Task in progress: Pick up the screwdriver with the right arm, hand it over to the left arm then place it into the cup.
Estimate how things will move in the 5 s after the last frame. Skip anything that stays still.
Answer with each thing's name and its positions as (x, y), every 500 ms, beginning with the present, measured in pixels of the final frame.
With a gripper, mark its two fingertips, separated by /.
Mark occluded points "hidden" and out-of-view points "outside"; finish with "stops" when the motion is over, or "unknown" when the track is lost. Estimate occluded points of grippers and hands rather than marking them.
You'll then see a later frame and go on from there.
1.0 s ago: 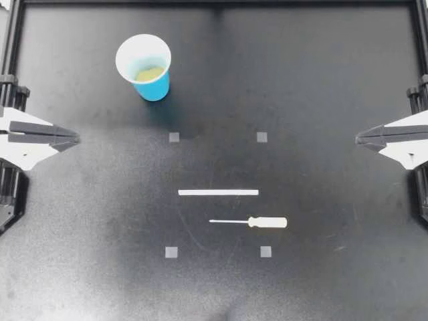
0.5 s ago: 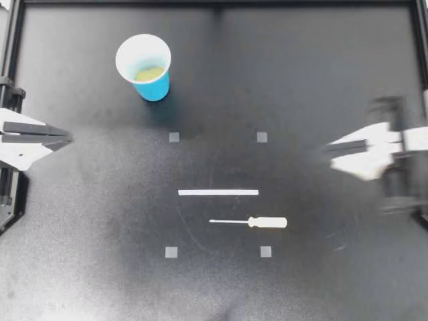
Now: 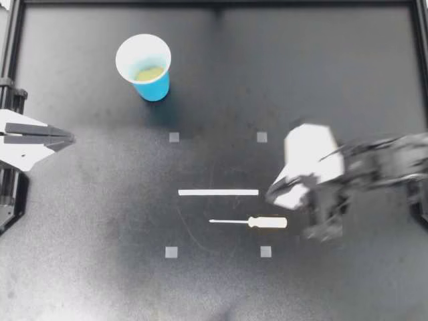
yellow-handled screwdriver: (248, 222) (248, 222) (248, 222) (248, 222) (234, 210) (204, 182) (182, 166) (175, 163) (176, 164) (177, 165) (161, 117)
robot's left gripper: (63, 139)/(63, 143) (63, 139)/(63, 144) (64, 139)/(63, 143) (62, 138)/(62, 143) (91, 139)/(91, 155) (121, 129)/(118, 175) (158, 133)/(157, 178) (165, 151)/(163, 170) (164, 158)/(164, 162) (164, 158)/(163, 162) (123, 61)/(125, 64)
robot's right gripper: (272, 203)/(271, 188) (258, 232)/(260, 197) (257, 233)/(257, 200) (257, 227)/(256, 212) (244, 222)/(244, 216) (217, 195)/(217, 188) (190, 174)/(190, 166) (187, 172)/(187, 165) (187, 173)/(187, 161) (190, 187)/(190, 142) (256, 164)/(254, 115)

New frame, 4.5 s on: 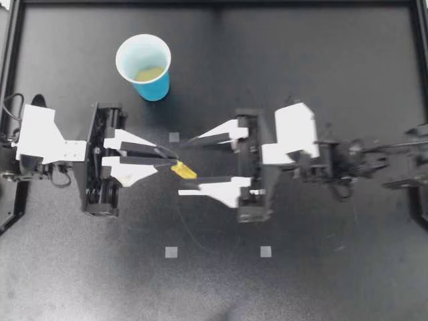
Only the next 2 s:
yellow-handled screwdriver: (177, 165) (161, 117) (146, 69) (136, 56) (129, 67)
robot's left gripper: (164, 158)/(163, 162) (123, 61)/(125, 64) (125, 44)/(126, 47) (122, 33)/(140, 58) (123, 37)/(141, 68)
robot's right gripper: (190, 187)/(190, 142) (256, 164)/(254, 115) (269, 161)/(266, 112) stops

